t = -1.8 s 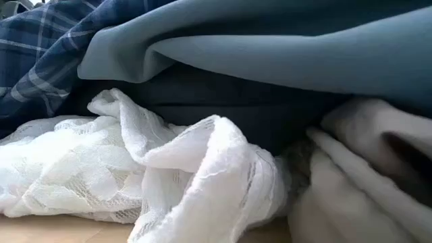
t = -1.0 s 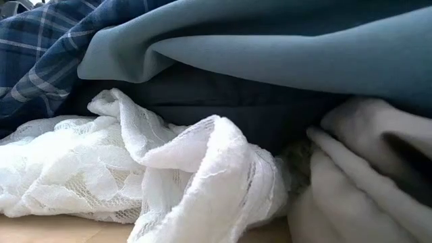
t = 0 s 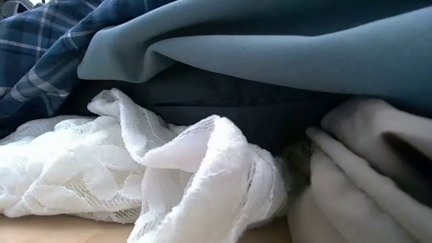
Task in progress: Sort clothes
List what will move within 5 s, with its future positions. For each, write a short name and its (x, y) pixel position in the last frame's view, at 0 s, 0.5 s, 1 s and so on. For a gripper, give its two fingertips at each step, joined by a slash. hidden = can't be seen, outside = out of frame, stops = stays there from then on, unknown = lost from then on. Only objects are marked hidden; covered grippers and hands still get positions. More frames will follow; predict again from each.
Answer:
blue plaid garment: (51, 54) (51, 54) (51, 54) (51, 54) (51, 54) (51, 54) (49, 53) (43, 49) hidden hidden hidden
robot's right gripper: (349, 89)/(340, 96) (349, 89)/(340, 96) (342, 94)/(334, 98) outside/(350, 2) outside outside (258, 77)/(259, 91) (250, 142)/(249, 142) outside outside (276, 25)/(277, 26)

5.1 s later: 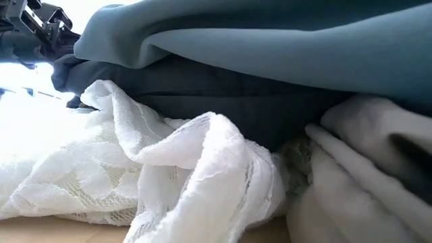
robot's right gripper: (277, 46)/(277, 46) (260, 94)/(263, 94) (234, 25)/(238, 30) (191, 69)/(195, 73) (194, 46)/(194, 46) (275, 61)/(275, 61) (295, 107)/(295, 107) (260, 139)/(260, 139) (265, 58)/(265, 58) outside (269, 50)/(270, 50)

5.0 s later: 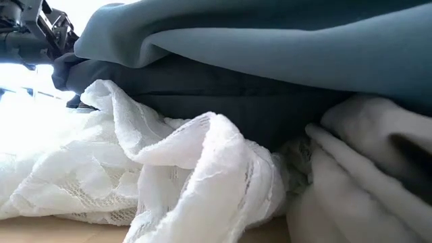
teal garment: (273, 43) (273, 43) (273, 43) (273, 43) (258, 39) (255, 51) (261, 62) (264, 61) (265, 61) (265, 61) (280, 53)
black and brown jacket: (286, 123) (286, 123) (286, 123) (286, 123) (283, 119) (282, 117) stops
robot's right gripper: (269, 50)/(270, 50) (291, 75)/(299, 75) outside/(290, 13) (303, 127)/(314, 133) (302, 167)/(303, 168) outside outside (256, 56)/(261, 56) outside/(265, 4) (304, 83)/(309, 85) (246, 107)/(262, 125)

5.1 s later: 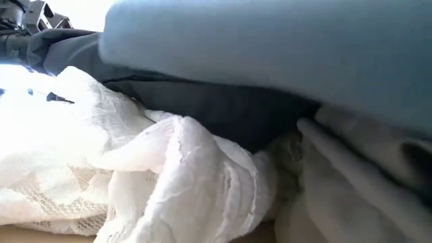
teal garment: (283, 51) (288, 42) (295, 30) (261, 15) (269, 15) hidden hidden hidden hidden hidden hidden
robot's right gripper: (242, 113)/(258, 130) (208, 114)/(217, 127) (227, 3)/(227, 4) outside outside (222, 61)/(222, 61) (192, 68)/(196, 73) (251, 43)/(257, 49) (315, 76)/(321, 73) (288, 88)/(293, 87) (235, 95)/(240, 97)

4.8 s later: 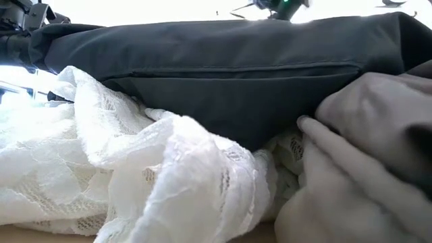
black and brown jacket: (282, 108) (282, 108) (282, 108) (282, 108) (282, 108) (282, 108) (282, 108) (282, 108) (284, 107) (296, 105) (290, 102)
white lace garment: (128, 170) (128, 170) (128, 170) (128, 170) (128, 170) (128, 170) (128, 170) (128, 170) (128, 170) (131, 165) (116, 156)
robot's right gripper: (249, 71)/(254, 73) (239, 139)/(243, 139) (282, 133)/(287, 131) (262, 96)/(267, 96) (210, 135)/(216, 136) (217, 70)/(222, 72) outside outside (261, 39)/(254, 68) (280, 192)/(261, 189) (256, 160)/(255, 160)

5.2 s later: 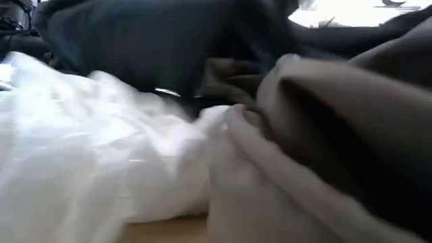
black and brown jacket: (280, 101) (294, 94) (305, 93) (310, 100) stops
white lace garment: (105, 153) (116, 149) (120, 147) stops
robot's left gripper: (115, 59)/(115, 58) (116, 59)/(116, 58) (116, 59)/(116, 59) (116, 60)/(116, 59) (116, 60)/(115, 59) (115, 63)/(115, 63) (115, 64)/(115, 64) (142, 108)/(145, 108) (182, 87)/(183, 86) outside (245, 88)/(246, 87)
robot's right gripper: (223, 46)/(223, 47) outside outside (257, 85)/(258, 85) (258, 128)/(259, 127) (265, 29)/(268, 31) outside (326, 32)/(326, 32) (337, 10)/(337, 15) (293, 6)/(297, 8) (265, 66)/(268, 67)

